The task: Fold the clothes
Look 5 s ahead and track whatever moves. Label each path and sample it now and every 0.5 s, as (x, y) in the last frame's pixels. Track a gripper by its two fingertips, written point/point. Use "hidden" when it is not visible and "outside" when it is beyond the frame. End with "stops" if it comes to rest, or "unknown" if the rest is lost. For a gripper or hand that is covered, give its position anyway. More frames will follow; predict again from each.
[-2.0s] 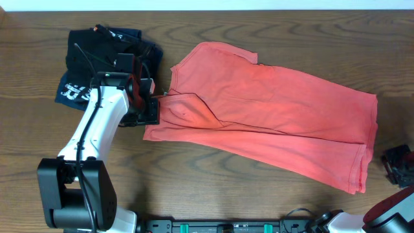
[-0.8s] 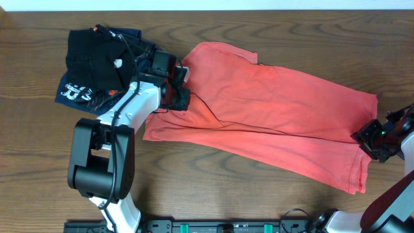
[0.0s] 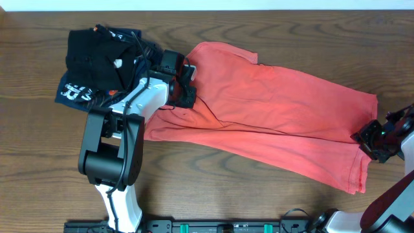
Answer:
robot's left gripper: (191, 99)/(191, 100) (205, 88)/(208, 89) (189, 95)/(201, 100) (194, 98)/(205, 102) (200, 102)/(201, 102) (204, 90)/(204, 90) (229, 101)/(232, 102) (208, 100)/(223, 106) (195, 96)/(206, 100) (195, 88)/(196, 88) (185, 79)/(198, 84)

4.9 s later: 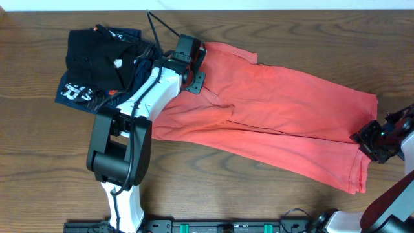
robot's left gripper: (186, 78)/(198, 83) (191, 89)/(198, 92) (195, 78)/(195, 78) (197, 71)/(199, 72) (169, 92)/(189, 101) (150, 114)/(170, 117) (159, 122)/(160, 122) stops
robot's right gripper: (351, 136)/(359, 146) (350, 137)/(358, 147) (350, 137)/(358, 147) (350, 137)/(358, 147) (352, 143)/(365, 159) (349, 162)/(358, 174) (363, 168)/(363, 168) (362, 164)/(371, 177) (352, 171)/(358, 180) (345, 173)/(351, 182) (346, 165)/(351, 172)

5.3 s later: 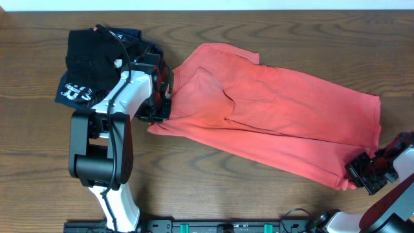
coral red T-shirt: (271, 114) (283, 118) (283, 118) (283, 118) (283, 118) (282, 125) (278, 138) (276, 140) stops
robot's left gripper: (157, 121)/(161, 121) (157, 121)/(161, 121) (159, 123)/(167, 124) (170, 81)/(190, 85) (175, 121)/(190, 123) (180, 145)/(181, 145) (172, 180)/(173, 180) (175, 116)/(195, 118) (200, 84)/(216, 91) (211, 77)/(223, 83) (215, 80)/(227, 90)
robot's right gripper: (346, 178)/(346, 178) (369, 174)/(369, 175) (370, 154)/(375, 163) (374, 116)/(380, 125) (347, 161)/(352, 168) (359, 186)/(361, 189) (381, 177)/(385, 186) (368, 136)/(374, 148) (356, 132)/(363, 143) (353, 131)/(360, 142) (353, 133)/(360, 145)

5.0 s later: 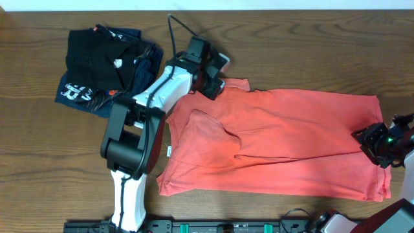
coral red T-shirt: (275, 141) (275, 141) (275, 141) (275, 140) (276, 142) (277, 144) (278, 146) (278, 147) (281, 148) (279, 153) (274, 160)
robot's left gripper: (213, 81)/(225, 90) (229, 74)/(238, 88) (231, 81)/(231, 82) (221, 62)/(222, 63) (204, 79)/(205, 79) (200, 106)/(200, 106) (190, 123)/(191, 124) (194, 117)/(195, 117) (186, 115)/(186, 115) (181, 129)/(182, 129) (182, 145)/(183, 145)
robot's right gripper: (353, 133)/(360, 145) (352, 134)/(360, 146) (351, 135)/(359, 147) (356, 134)/(364, 146) (358, 131)/(367, 143) (381, 100)/(390, 110) (375, 93)/(386, 106) (367, 99)/(367, 99) (391, 92)/(391, 92) (403, 128)/(403, 128) (408, 156)/(408, 156)

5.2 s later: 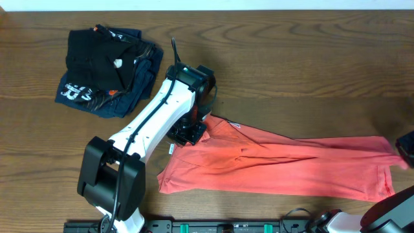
coral red T-shirt: (272, 163) (272, 163) (272, 163) (270, 161) (268, 155) (267, 152) (267, 152) (265, 147) (261, 139) (257, 131) (248, 117)
robot's left gripper: (182, 145)/(183, 145) (178, 146)/(184, 150) (186, 125)/(199, 133) (189, 116)/(190, 116) (175, 86)/(176, 87) (176, 93)/(186, 95) (188, 107)/(193, 108) (186, 109)/(193, 111) (184, 117)/(193, 119) (190, 122)/(190, 122) (155, 71)/(160, 71)
robot's right gripper: (403, 155)/(408, 161) (398, 147)/(410, 164) (381, 146)/(392, 164) (378, 145)/(388, 163) (379, 140)/(390, 159) (376, 141)/(389, 154) (366, 167)/(366, 167) (370, 142)/(370, 142) (348, 113)/(349, 119) (358, 129)/(359, 135) (363, 121)/(373, 135)

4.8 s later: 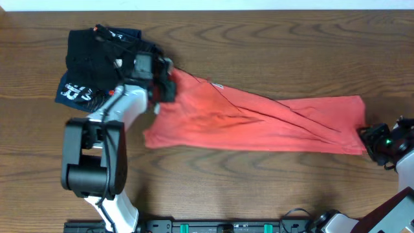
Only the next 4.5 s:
coral red T-shirt: (250, 118) (244, 115) (242, 115) (254, 116) (265, 118) (257, 118) stops
robot's left gripper: (170, 90)/(171, 90) (154, 68)/(165, 67) (157, 81)/(168, 81) (156, 89)/(168, 88) (155, 88)/(167, 88) stops
robot's right gripper: (359, 129)/(364, 139) (354, 121)/(365, 133) (336, 126)/(339, 129) (377, 124)/(377, 124) (353, 121)/(353, 121) (322, 119)/(329, 120) (348, 120)/(351, 121) (320, 107)/(320, 107) (324, 110)/(329, 113) (335, 119)/(352, 130)

